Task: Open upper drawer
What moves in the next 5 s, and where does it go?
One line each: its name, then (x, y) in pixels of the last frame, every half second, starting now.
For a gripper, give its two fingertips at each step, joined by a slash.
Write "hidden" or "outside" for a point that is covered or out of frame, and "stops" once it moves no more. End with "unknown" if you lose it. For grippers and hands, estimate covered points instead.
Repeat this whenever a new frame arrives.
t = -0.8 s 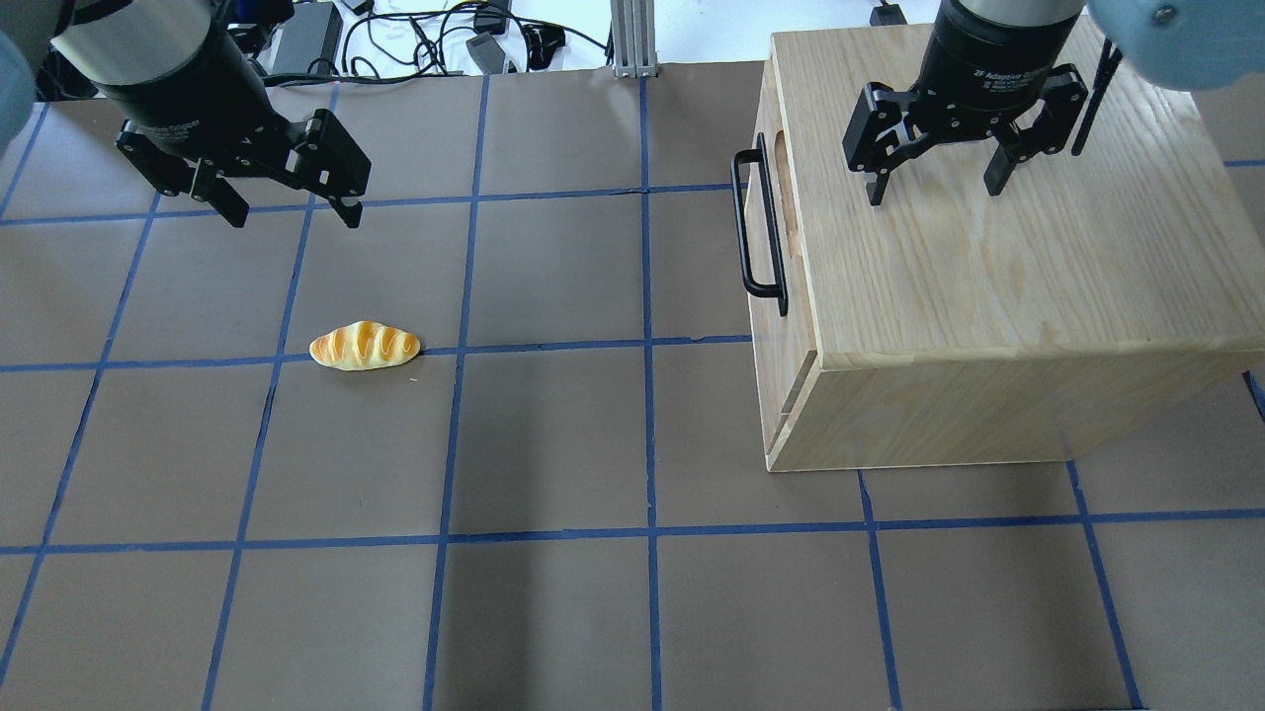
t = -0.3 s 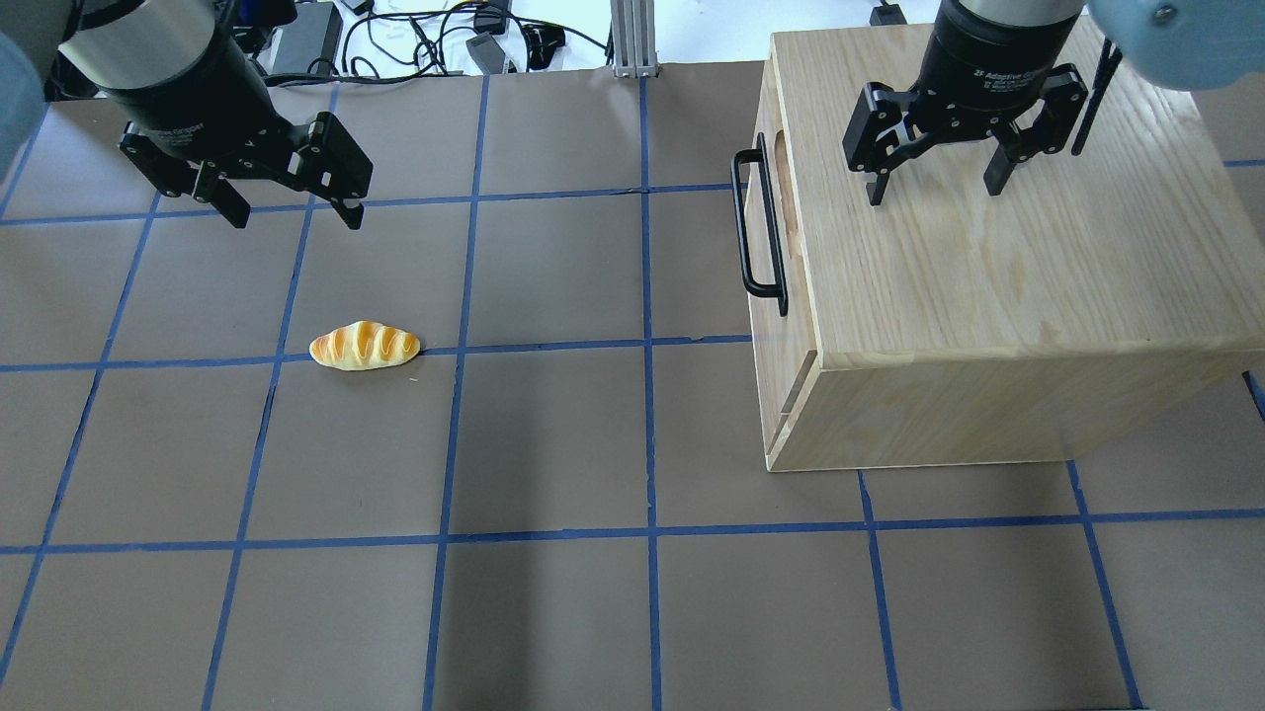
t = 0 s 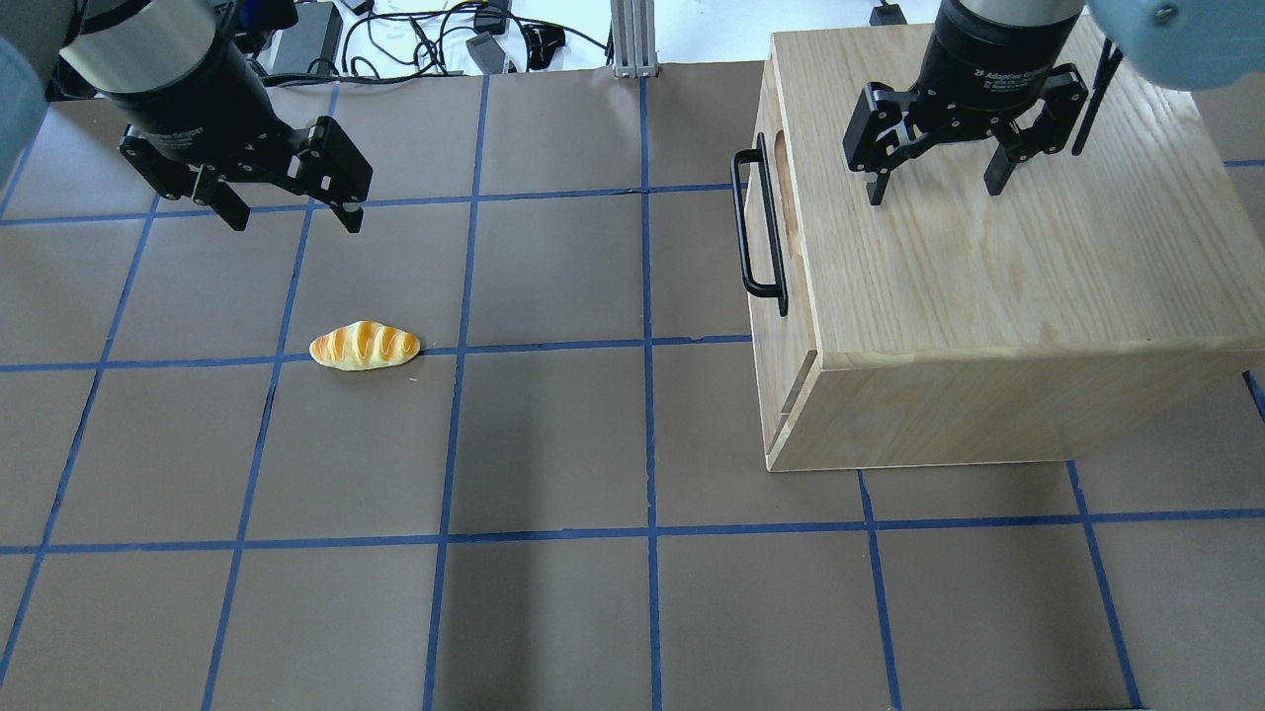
wooden upper drawer with black handle: (945, 231) (945, 231) (945, 231) (945, 231) (945, 231) (945, 231) (945, 231) (945, 231) (931, 231) (901, 233) (867, 234)
robot's left gripper: (251, 222)/(355, 225) (260, 244)/(361, 246) (309, 221)/(406, 210) (488, 210)/(575, 186) (631, 222)/(710, 181) (672, 238)/(751, 199) (677, 241)/(754, 203) (673, 252)/(750, 217) (662, 253)/(739, 223) (634, 245)/(713, 220) (599, 242)/(678, 223)

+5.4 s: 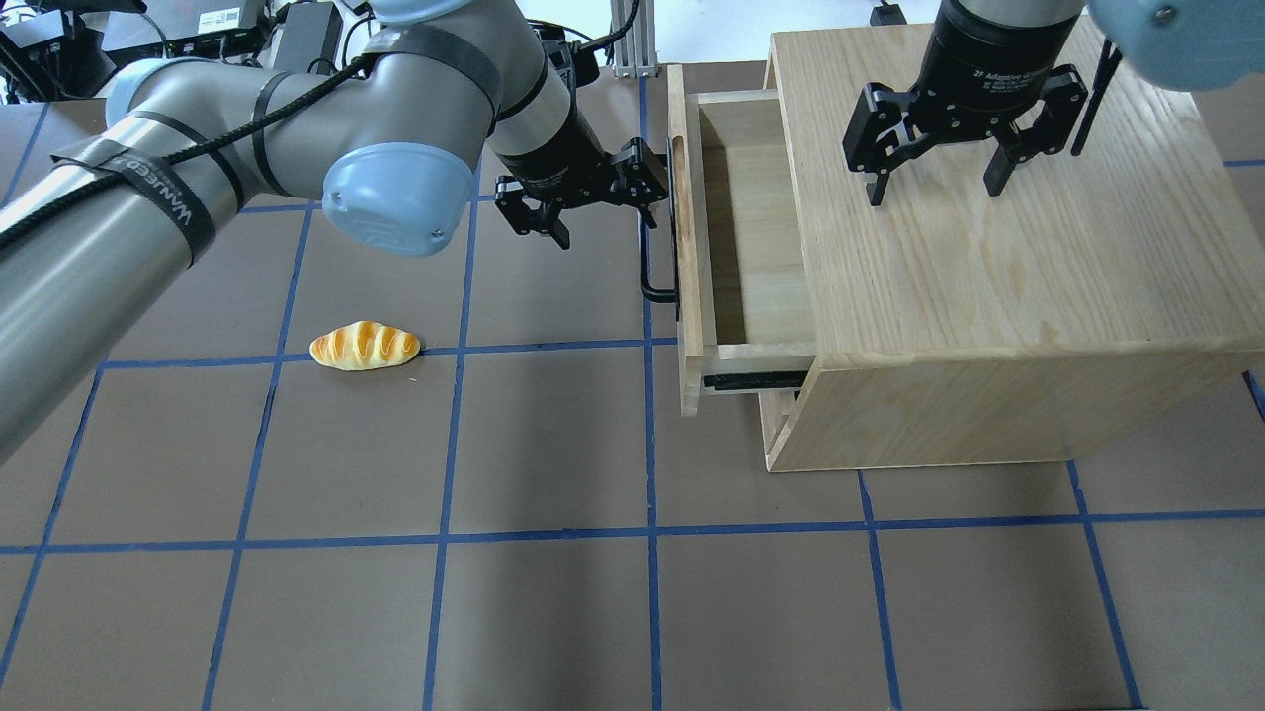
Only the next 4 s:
wooden upper drawer with black handle: (838, 235) (800, 236) (761, 237) (745, 238) (734, 239) stops
robot's left gripper: (570, 241)/(650, 223) (530, 235)/(609, 217) (499, 231)/(577, 212) (480, 226)/(558, 208) (469, 217)/(548, 198) (407, 207)/(490, 185) (292, 202)/(391, 201) (283, 196)/(387, 199) (277, 194)/(382, 197)

